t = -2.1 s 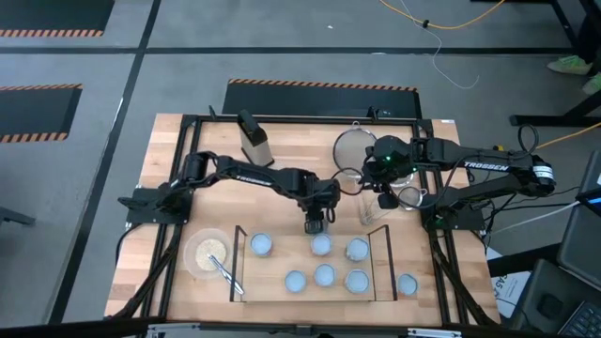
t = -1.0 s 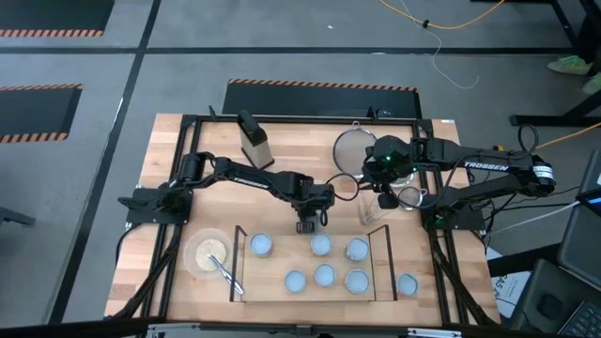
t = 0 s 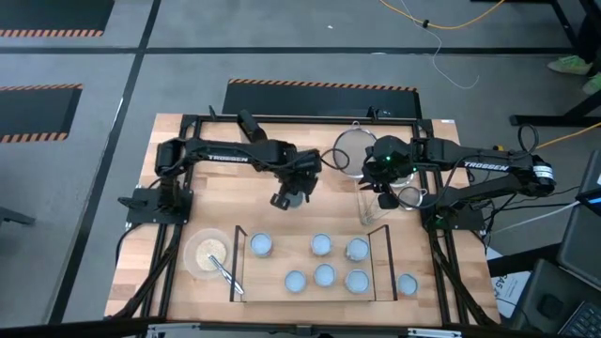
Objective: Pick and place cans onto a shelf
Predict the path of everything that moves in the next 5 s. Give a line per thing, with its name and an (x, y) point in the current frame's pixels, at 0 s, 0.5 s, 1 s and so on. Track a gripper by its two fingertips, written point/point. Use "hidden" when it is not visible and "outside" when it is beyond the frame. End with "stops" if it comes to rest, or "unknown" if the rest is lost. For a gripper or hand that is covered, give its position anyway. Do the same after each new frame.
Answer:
robot's left gripper: (298, 191)/(298, 191) (301, 202)/(301, 202) (306, 201)/(305, 201) (305, 201)/(303, 202) (306, 201)/(303, 204) (301, 201)/(298, 205) (299, 207)/(298, 211) (298, 211)/(298, 215) (298, 210)/(297, 215) (297, 212)/(297, 215) (300, 216)/(300, 216)
robot's right gripper: (361, 190)/(360, 185) (360, 190)/(359, 185) (360, 189)/(358, 184) (359, 189)/(358, 184) (359, 189)/(358, 184) (359, 189)/(358, 184) (359, 189)/(357, 184) (359, 189)/(358, 184) (359, 189)/(358, 184) (359, 189)/(358, 184) (377, 188)/(377, 183)

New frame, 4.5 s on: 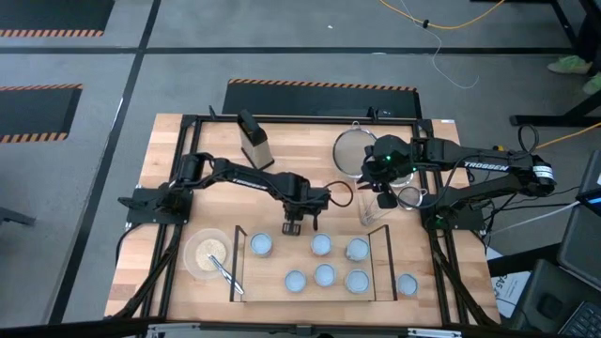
robot's left gripper: (297, 212)/(297, 215) (300, 216)/(300, 216) (306, 210)/(306, 210) (313, 216)/(313, 216) (282, 271)/(282, 271) (265, 291)/(265, 291) (261, 291)/(261, 291) (262, 291)/(262, 294) (265, 291)/(265, 295) (282, 289)/(281, 293) (304, 224)/(302, 228)
robot's right gripper: (359, 189)/(358, 184) (377, 188)/(377, 183) stops

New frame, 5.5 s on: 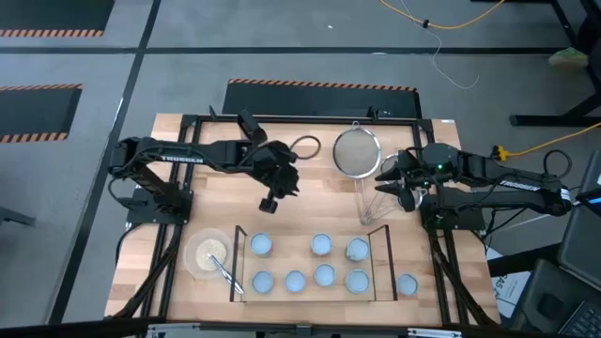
can with light blue lid: (406, 284) (406, 284) (406, 284) (406, 284) (406, 284) (406, 284) hidden hidden hidden hidden (408, 210)
robot's left gripper: (299, 193)/(298, 196) (293, 183)/(292, 186) stops
robot's right gripper: (375, 189)/(375, 180) (398, 185)/(397, 180) (411, 215)/(418, 215) (409, 254)/(416, 249) (414, 271)/(420, 264) (411, 276)/(418, 269) (409, 276)/(416, 269) (409, 276)/(413, 271) (413, 272)/(414, 272) (427, 253)/(428, 252) (421, 214)/(421, 213)

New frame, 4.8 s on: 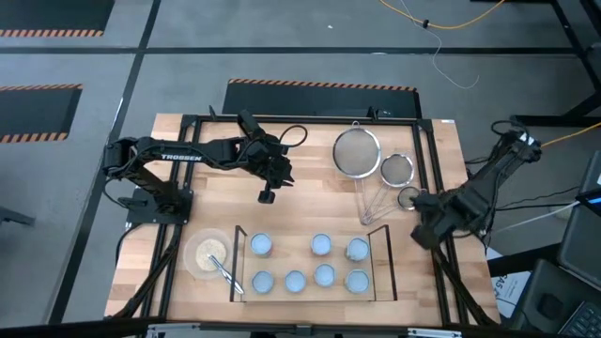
can with light blue lid: hidden (388, 198) (346, 181) (327, 186) (326, 192) stops
robot's left gripper: (294, 182)/(293, 185) (294, 183)/(293, 186) (294, 183)/(293, 186) (294, 183)/(293, 186) (294, 183)/(293, 186) (294, 183)/(293, 186) (294, 183)/(293, 186) (308, 178)/(307, 182) (319, 168)/(318, 175) (336, 178)/(334, 184) (331, 193)/(329, 198)
robot's right gripper: (429, 228)/(430, 228) (407, 191)/(407, 191) (349, 164)/(349, 163) (326, 183)/(326, 183) (323, 187)/(323, 186) (322, 188)/(319, 184) (320, 185)/(317, 181) (349, 178)/(348, 172) (360, 183)/(359, 177) stops

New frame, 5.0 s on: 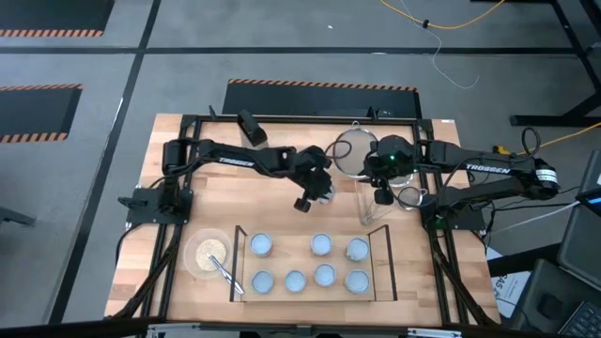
can with light blue lid: (325, 192) (325, 192) (324, 191) (322, 187) (319, 189) (300, 203) hidden hidden hidden hidden hidden
robot's left gripper: (331, 193)/(329, 198) (322, 193)/(319, 197) (321, 193)/(319, 196) (320, 193)/(320, 194) (321, 191)/(320, 191) (295, 217)/(295, 217) (292, 247)/(292, 247) (293, 254)/(292, 254) stops

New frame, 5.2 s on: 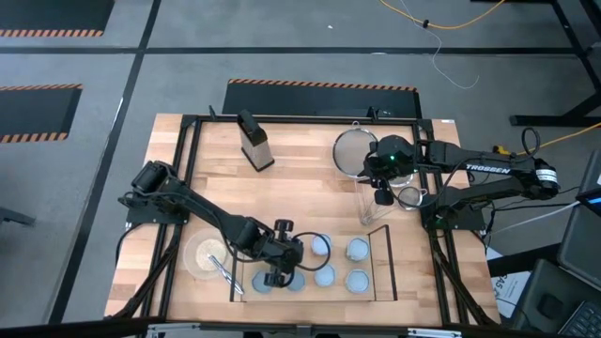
robot's left gripper: (294, 256)/(294, 257) (295, 255)/(295, 258) (295, 254)/(294, 259) (295, 249)/(294, 255) (284, 202)/(283, 208) (236, 174)/(235, 181) (231, 182)/(231, 188) (229, 175)/(230, 181) (236, 174)/(238, 179) stops
robot's right gripper: (359, 183)/(358, 177) (359, 183)/(358, 177) (359, 183)/(358, 177) (359, 183)/(358, 177) (359, 183)/(358, 177) (359, 183)/(358, 177) (357, 181)/(356, 176) (353, 179)/(352, 173) (337, 168)/(337, 162) (347, 166)/(346, 159) (389, 183)/(387, 176)

